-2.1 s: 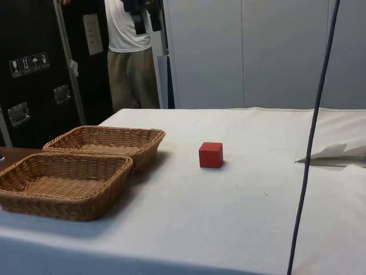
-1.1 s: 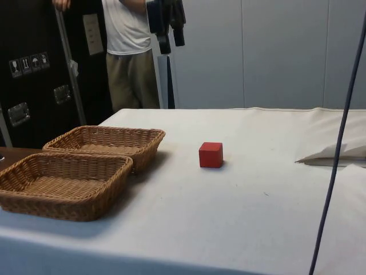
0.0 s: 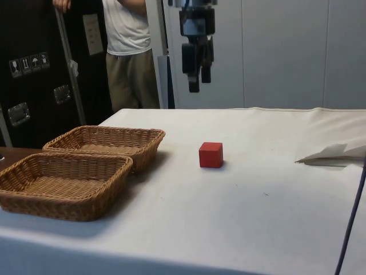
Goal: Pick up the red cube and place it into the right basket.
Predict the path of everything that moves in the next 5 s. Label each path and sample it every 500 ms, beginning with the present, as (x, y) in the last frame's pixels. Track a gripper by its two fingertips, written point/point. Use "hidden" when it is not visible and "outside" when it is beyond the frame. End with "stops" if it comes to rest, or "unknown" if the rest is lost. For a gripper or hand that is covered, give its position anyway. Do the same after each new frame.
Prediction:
red cube: (211, 155) (211, 155) (211, 155) (211, 155) (211, 155) (211, 155) (211, 155) (211, 154) (204, 145) (195, 134) (185, 122)
robot gripper: (194, 92)/(206, 82) (200, 110)/(212, 99) (202, 128)/(212, 115) (204, 143)/(213, 128) (206, 151)/(215, 135) (206, 158)/(215, 142) (209, 162)/(216, 146) (210, 162)/(215, 150) (204, 154)/(208, 144) (193, 142)/(198, 132) (183, 130)/(189, 120)

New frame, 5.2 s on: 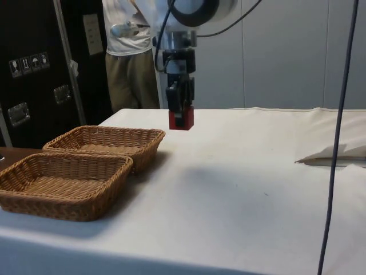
red cube: (181, 118) (163, 118) (144, 117) (127, 120) (116, 129) (113, 139) (112, 143) stops
robot gripper: (180, 125)/(186, 116) (161, 126)/(167, 116) (142, 126)/(149, 116) (124, 128)/(133, 118) (112, 136)/(121, 127) (108, 146)/(119, 136) (104, 148)/(120, 135) (104, 139)/(121, 130) (110, 121)/(127, 113) (118, 105)/(132, 97) (128, 90)/(139, 83)

